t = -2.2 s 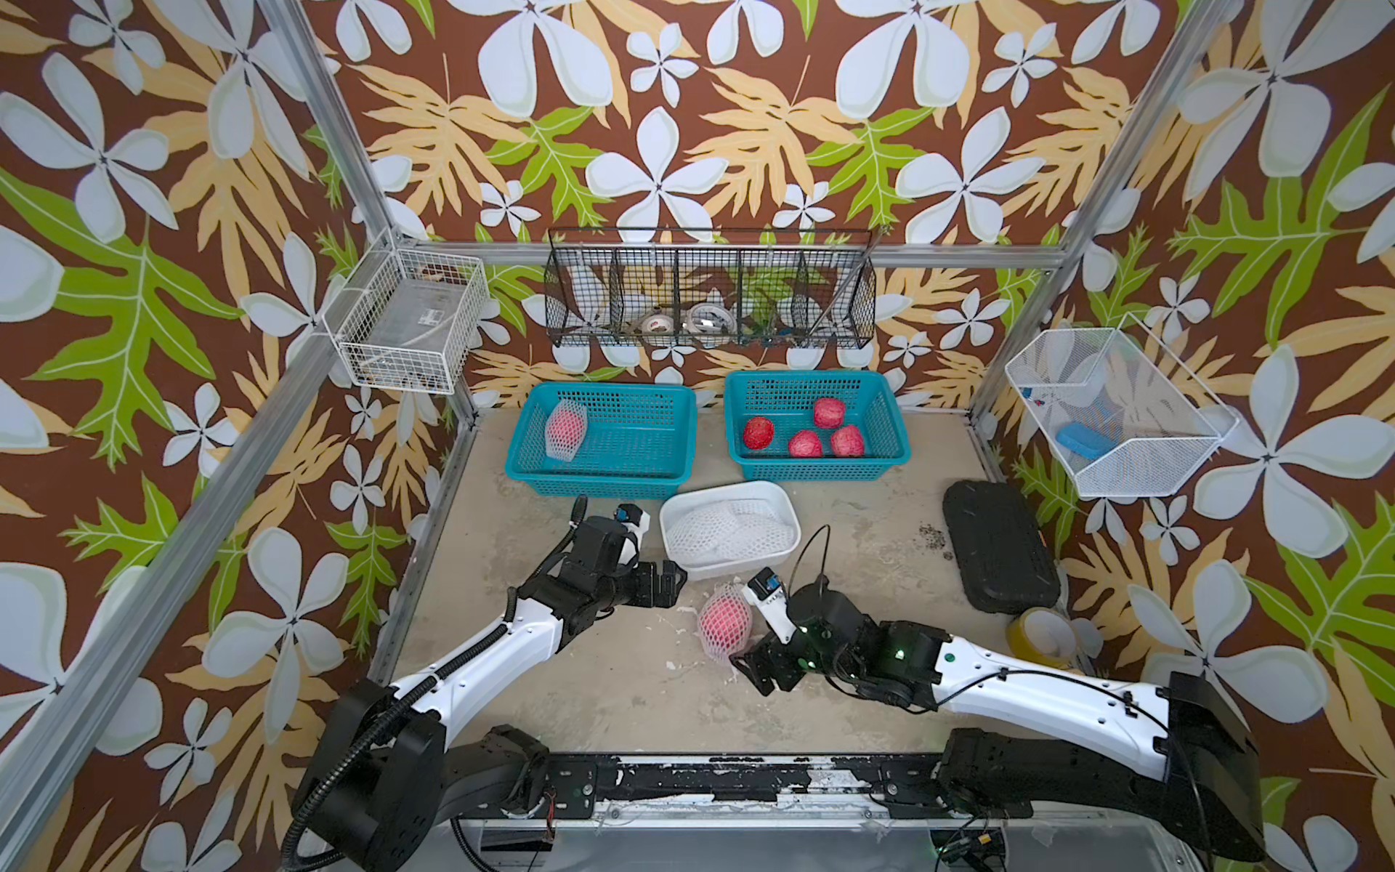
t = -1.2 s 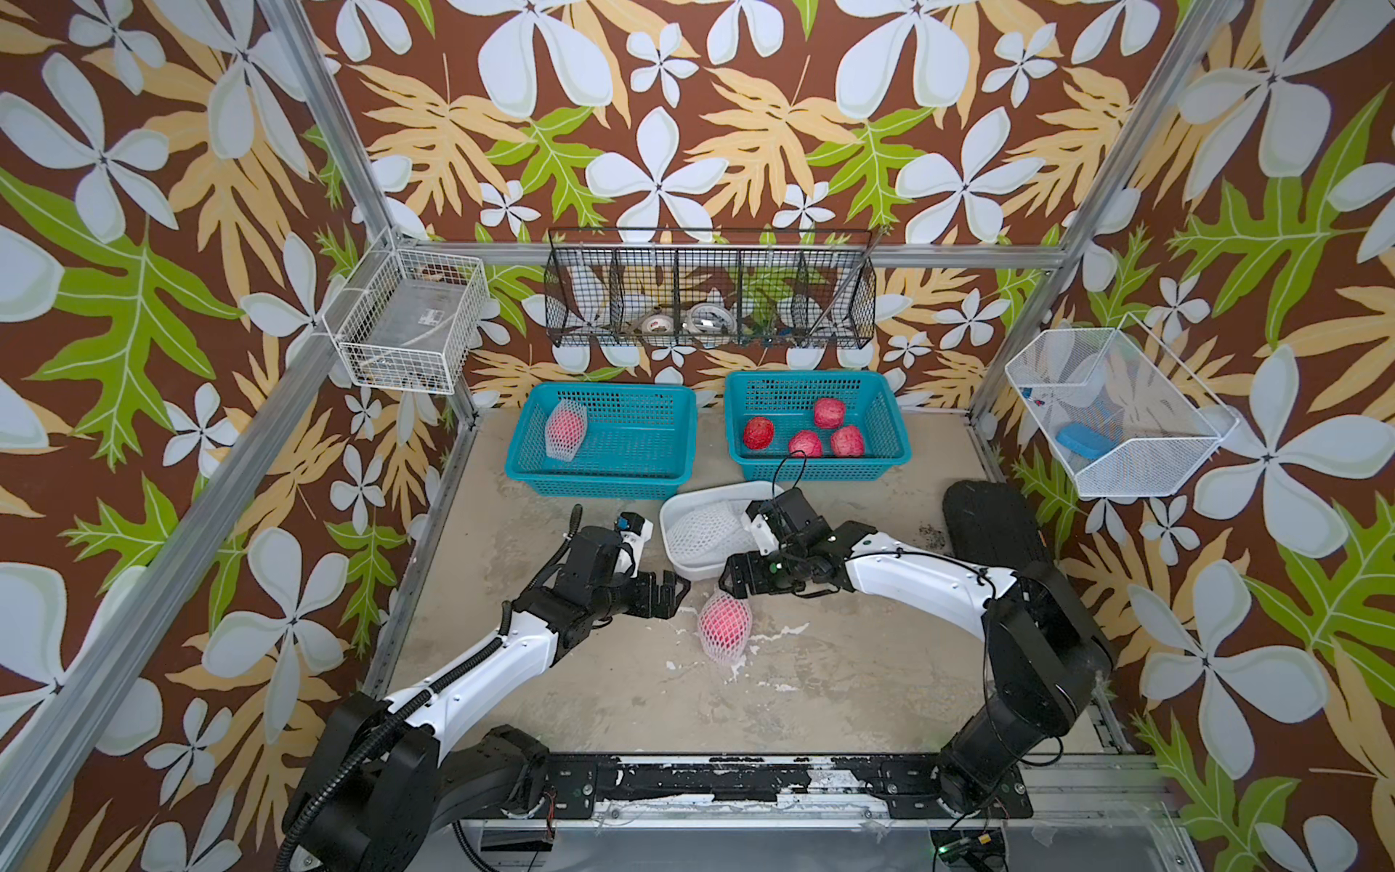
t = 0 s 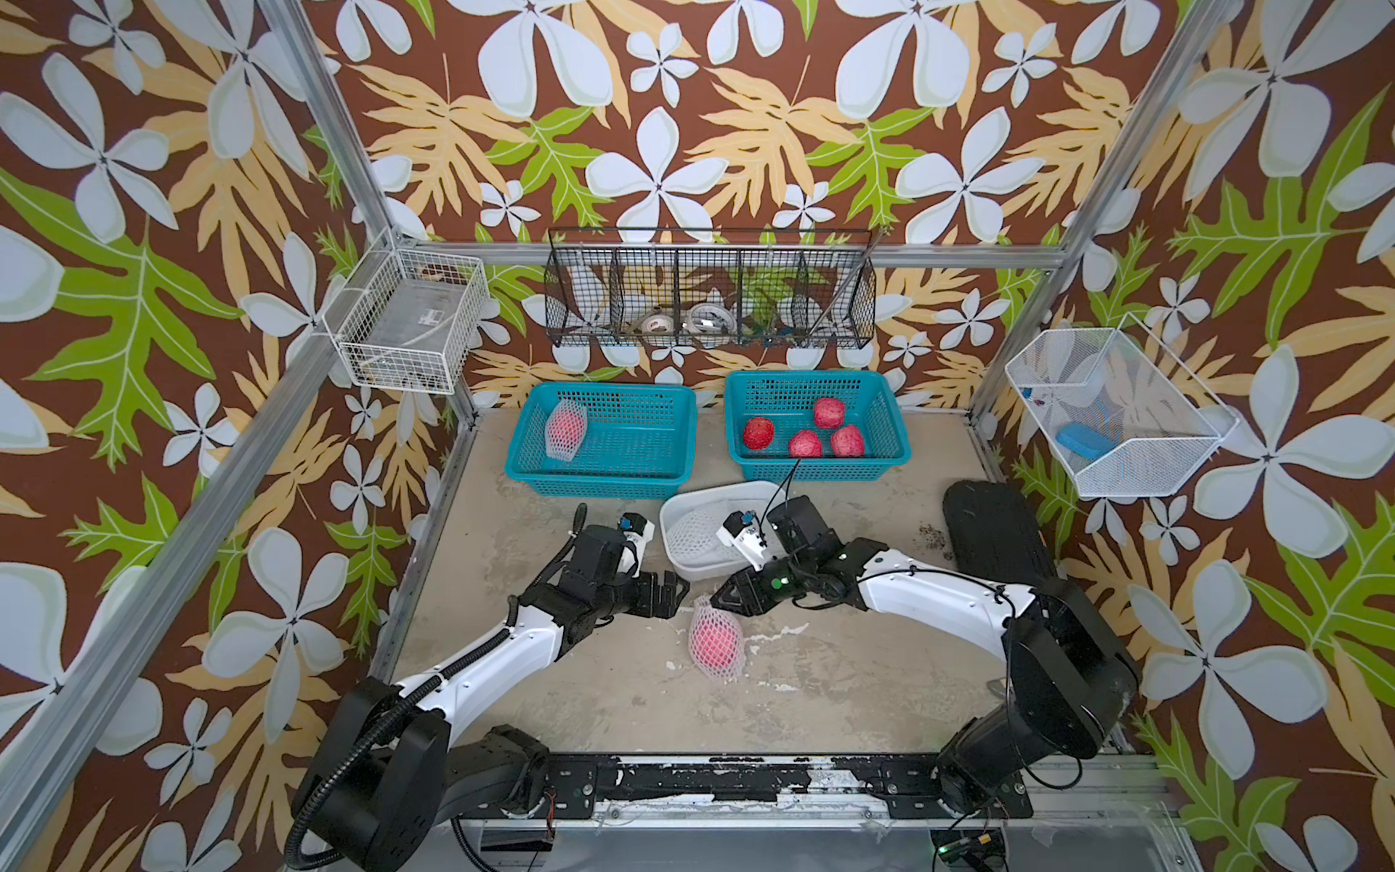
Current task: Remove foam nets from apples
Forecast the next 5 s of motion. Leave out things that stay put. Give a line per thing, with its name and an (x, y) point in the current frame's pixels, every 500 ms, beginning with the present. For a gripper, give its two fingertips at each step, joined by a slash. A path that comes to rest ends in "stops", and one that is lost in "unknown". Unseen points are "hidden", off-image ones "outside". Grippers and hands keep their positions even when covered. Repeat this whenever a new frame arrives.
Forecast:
red apple: (715, 643) (708, 647) (707, 651) (708, 652) (707, 644) (723, 638) (725, 644) (722, 656) (755, 636) (761, 619) (760, 620)
white foam net: (715, 641) (711, 645) (707, 649) (708, 650) (704, 640) (716, 634) (718, 638) (717, 640) (726, 609) (714, 534) (703, 518)
robot's left gripper: (643, 580)/(688, 587) (643, 582)/(688, 589) (644, 584)/(688, 591) (642, 585)/(687, 590) (639, 583)/(684, 588) (630, 572)/(678, 576) (627, 569)/(675, 572) (623, 569)/(672, 570) (625, 571)/(674, 572) (617, 545)/(667, 545) (604, 480)/(655, 476)
robot's right gripper: (712, 604)/(723, 598) (700, 611)/(717, 599) (683, 634)/(701, 614) (685, 634)/(700, 615) (691, 624)/(692, 622) (701, 597)/(702, 595) (704, 603)/(705, 601) (716, 607)/(716, 605) (718, 594)/(719, 593) (720, 517)/(722, 516) (703, 474)/(704, 474)

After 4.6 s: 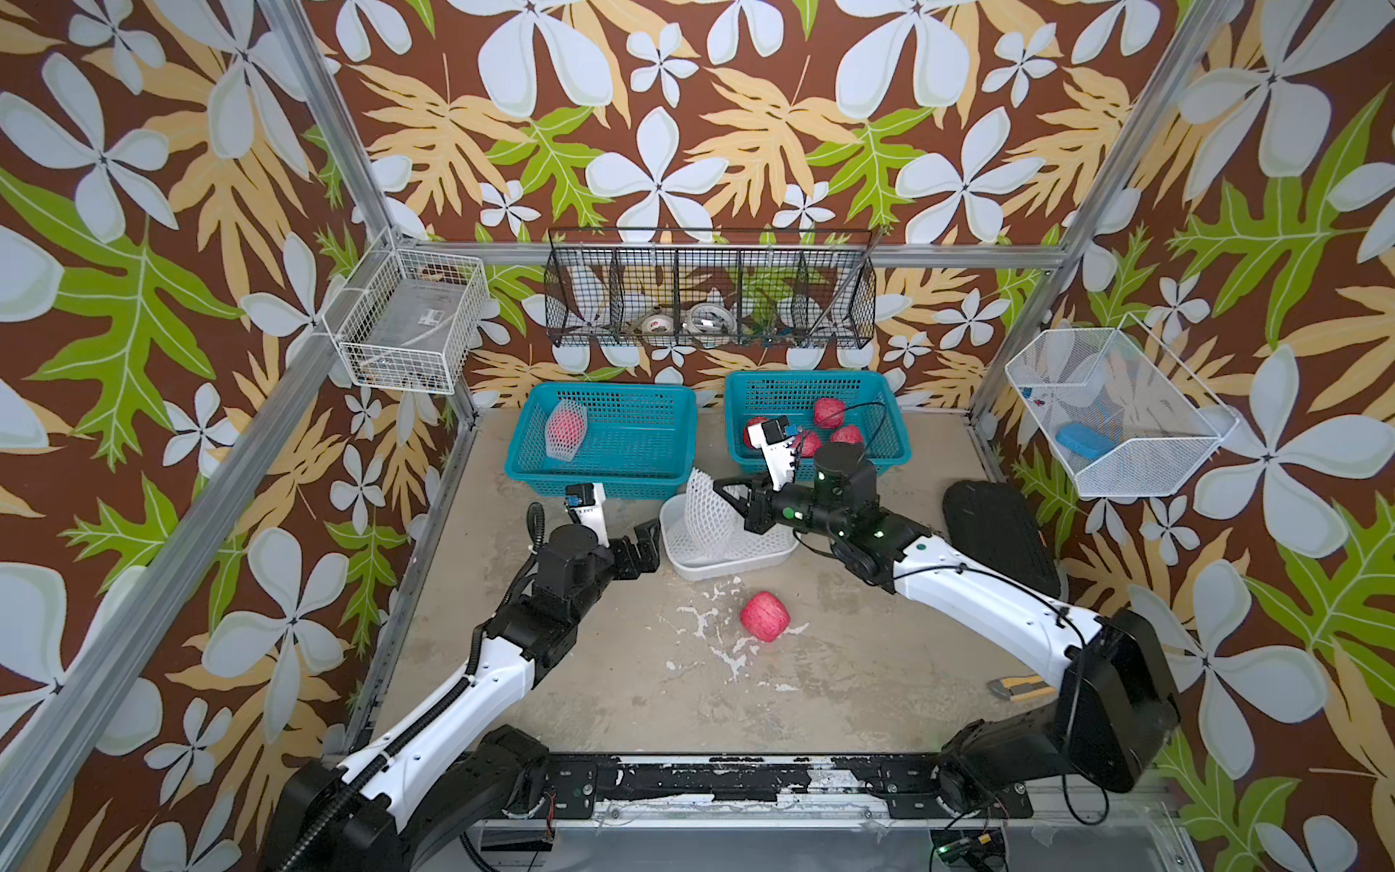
red apple: (763, 615) (758, 621) (754, 623) (754, 623) (754, 623) (754, 623) (751, 625) (745, 627) (746, 596) (761, 447) hidden
robot's left gripper: (606, 527)/(657, 523) (628, 472)/(675, 471) (685, 498)/(718, 506) (693, 515)/(723, 525) (692, 520)/(722, 530) (694, 521)/(725, 531) (690, 500)/(729, 513) (689, 483)/(732, 496) (676, 492)/(721, 503) (697, 487)/(738, 516) (726, 486)/(762, 519)
robot's right gripper: (714, 487)/(715, 486) (708, 483)/(709, 484) (728, 499)/(729, 499) (721, 496)/(735, 498) (734, 486)/(763, 483) (733, 599)/(769, 574) (734, 634)/(772, 602) (730, 642)/(759, 615) (721, 625)/(744, 602) (743, 456)/(772, 447) (794, 413)/(825, 411)

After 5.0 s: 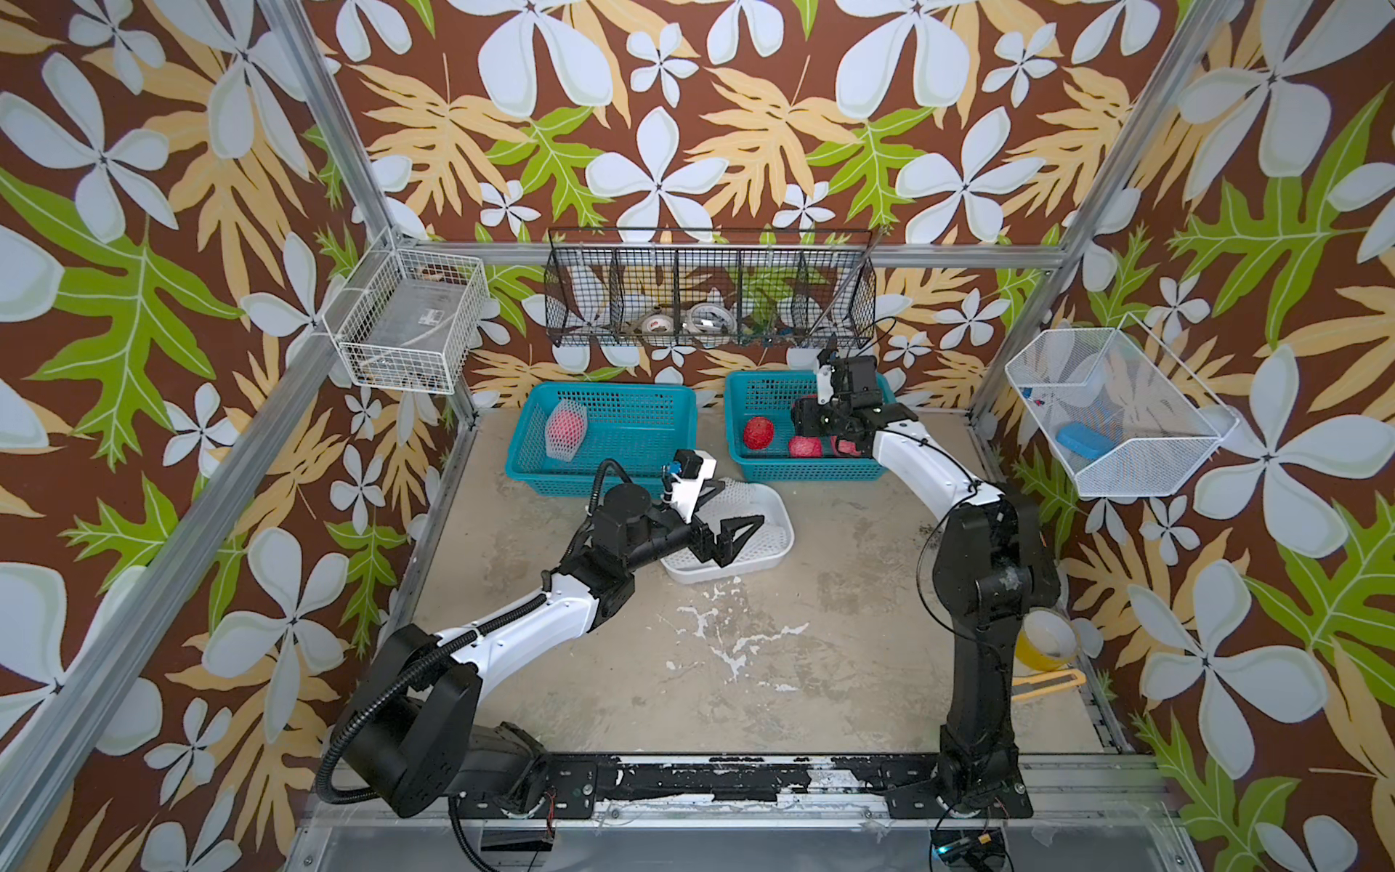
robot's left gripper: (726, 486)/(762, 519) (716, 480)/(757, 510) (629, 409)/(680, 416) (569, 411)/(619, 407) (557, 422)/(604, 422) (547, 421)/(593, 422) (551, 428)/(595, 429) (553, 427)/(591, 428) stops
robot's right gripper: (794, 413)/(825, 411) (818, 426)/(848, 427) (810, 425)/(852, 428) (815, 389)/(858, 392) (808, 454)/(847, 454) (783, 551)/(819, 531) (771, 571)/(804, 542) (770, 570)/(804, 543) (778, 561)/(815, 538) stops

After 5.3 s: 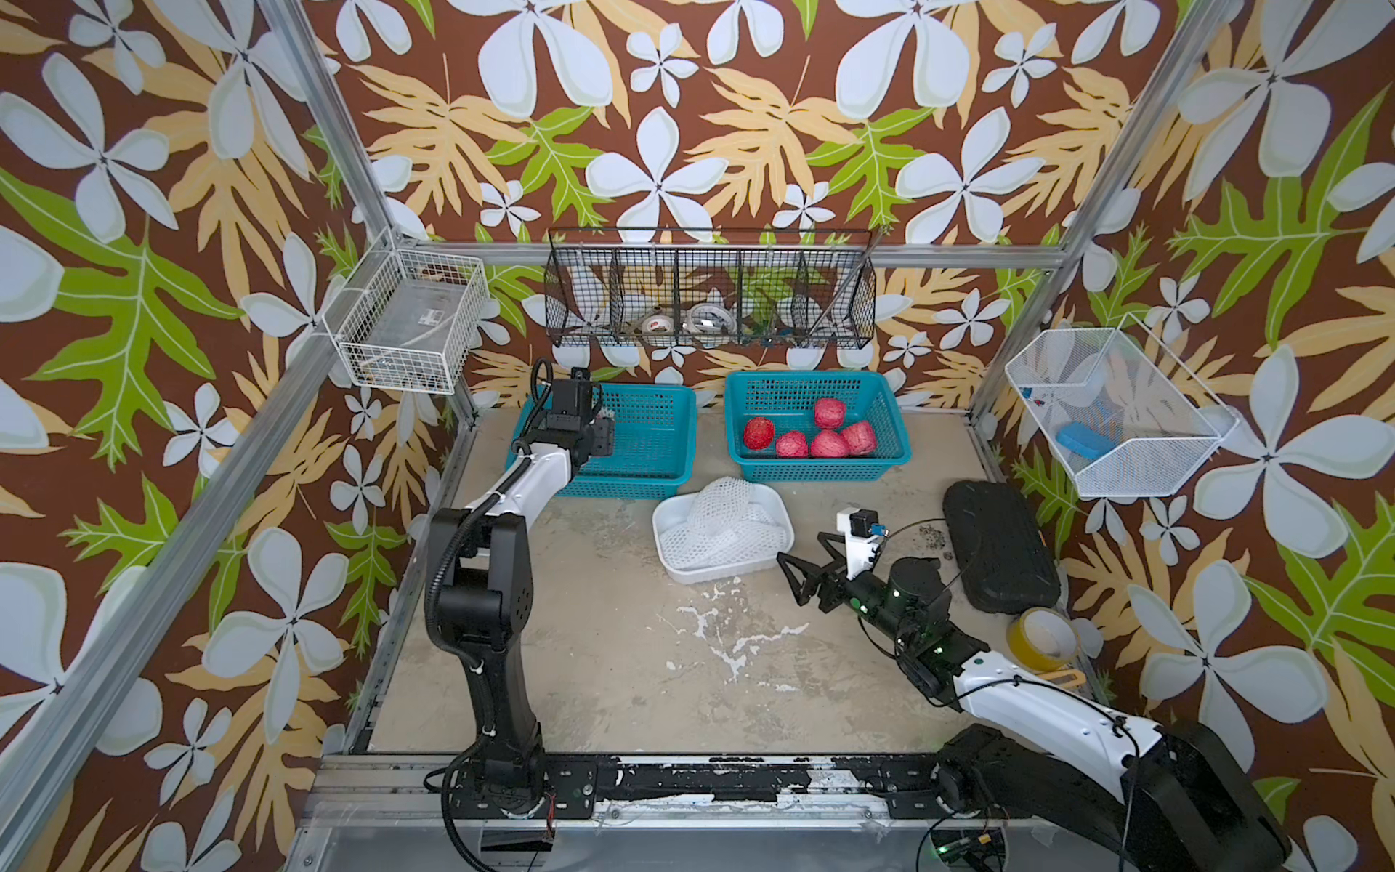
red apple: hidden (672, 455) (751, 597) (764, 644) stops
white foam net: hidden (677, 451) (754, 596) (766, 644) stops
robot's left gripper: (566, 428)/(604, 430) (649, 450)/(689, 458) (745, 594)/(773, 630) (747, 629)/(769, 668) (744, 609)/(771, 661) (702, 616)/(738, 665) (710, 615)/(744, 664) (723, 633)/(750, 684) (735, 644)/(753, 685) (737, 656)/(748, 679) (743, 644)/(749, 656)
robot's right gripper: (778, 556)/(817, 537) (798, 542)/(841, 527) (843, 541)/(894, 539) (816, 556)/(864, 549) (817, 555)/(865, 549) (811, 556)/(858, 548) (812, 555)/(859, 546) (808, 556)/(854, 546) stops

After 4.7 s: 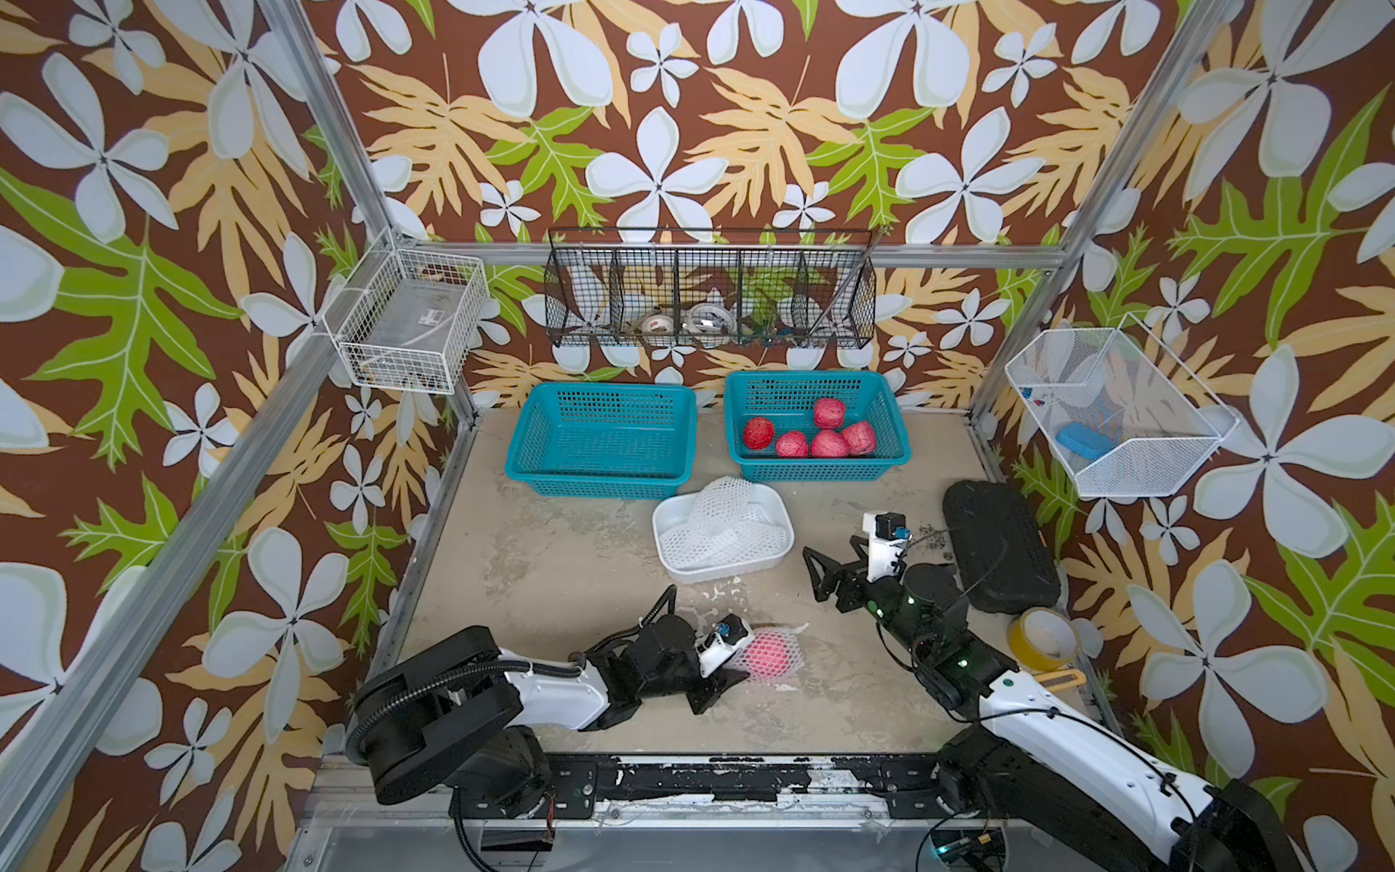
white foam net: (765, 654) (761, 647) (769, 656) (769, 656) (769, 656) (769, 656) (771, 646) (767, 621) (733, 522) (721, 516) (730, 524)
robot's left gripper: (738, 657)/(747, 675) (746, 636)/(751, 646) (749, 616)/(760, 633) (729, 587)/(764, 641) (751, 602)/(777, 658) (766, 626)/(775, 646) (777, 625)/(779, 629) (781, 609)/(782, 612) (740, 484)/(744, 489) (691, 438)/(697, 441) (733, 495)/(737, 498)
robot's right gripper: (805, 551)/(850, 540) (805, 546)/(851, 535) (808, 544)/(854, 534) (810, 543)/(858, 534) (808, 543)/(857, 533) (807, 544)/(856, 534) (815, 542)/(864, 534) (818, 542)/(867, 535) (833, 530)/(885, 528) (802, 528)/(849, 520) (783, 545)/(827, 533)

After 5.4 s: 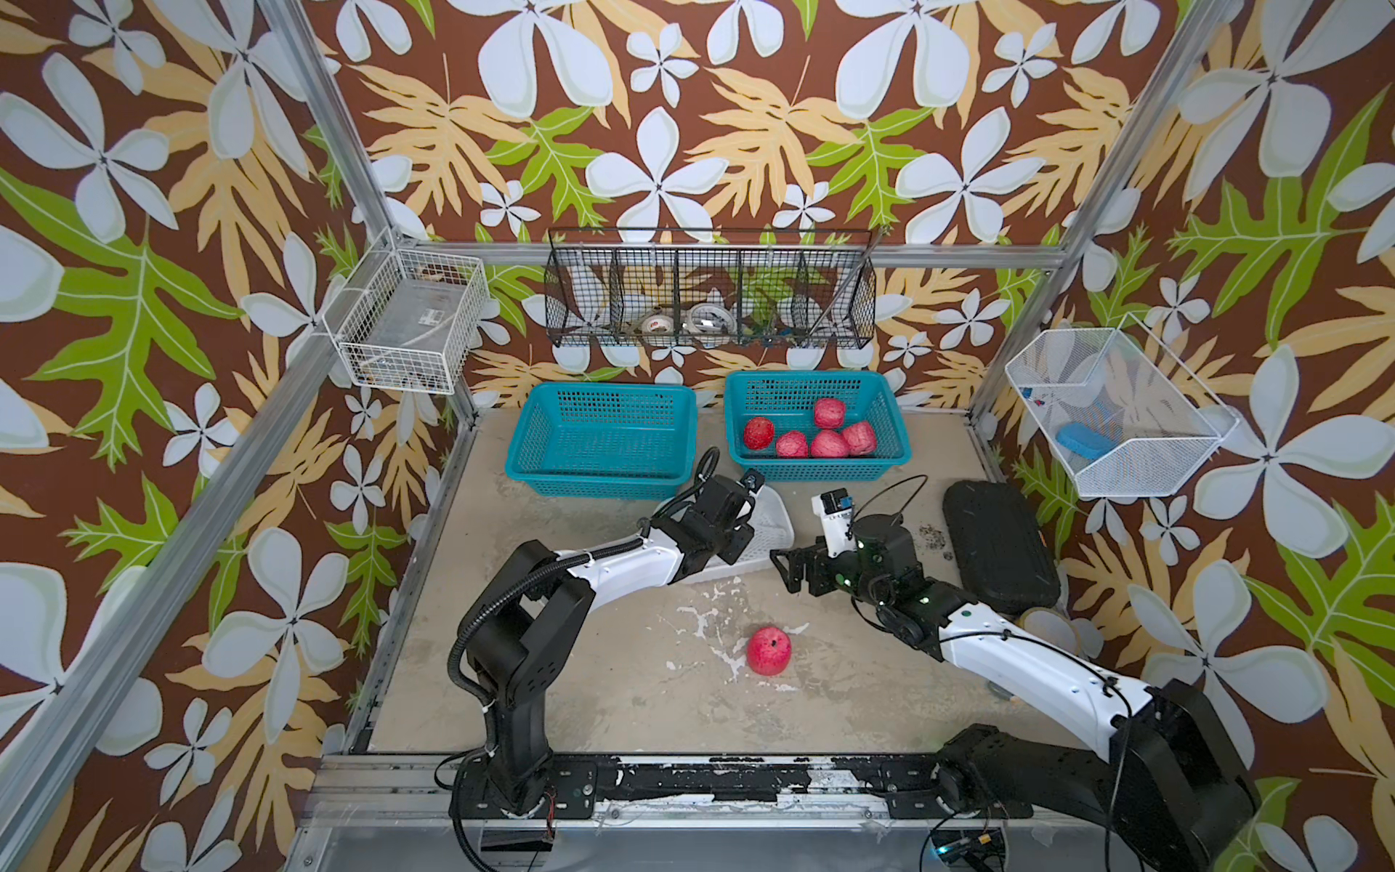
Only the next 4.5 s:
red apple: (767, 650) (767, 650) (767, 650) (769, 648) (765, 621) (813, 499) (852, 421) (848, 421) (835, 424) (828, 429)
white foam net: (730, 528) (724, 526) (720, 524) (711, 519) stops
robot's left gripper: (734, 521)/(736, 523) (732, 536)/(734, 537) (732, 529)/(737, 533) (715, 503)/(744, 521) (700, 477)/(744, 502) (672, 494)/(724, 520) (680, 497)/(730, 527) (656, 486)/(712, 508) (580, 497)/(642, 500) (550, 504)/(613, 500)
robot's right gripper: (771, 555)/(815, 542) (772, 606)/(812, 586) (753, 655)/(793, 627) (748, 658)/(783, 633) (750, 630)/(774, 613) (777, 445)/(806, 443) (827, 403)/(854, 408) (825, 400)/(862, 408) (835, 373)/(881, 382) (844, 393)/(892, 401)

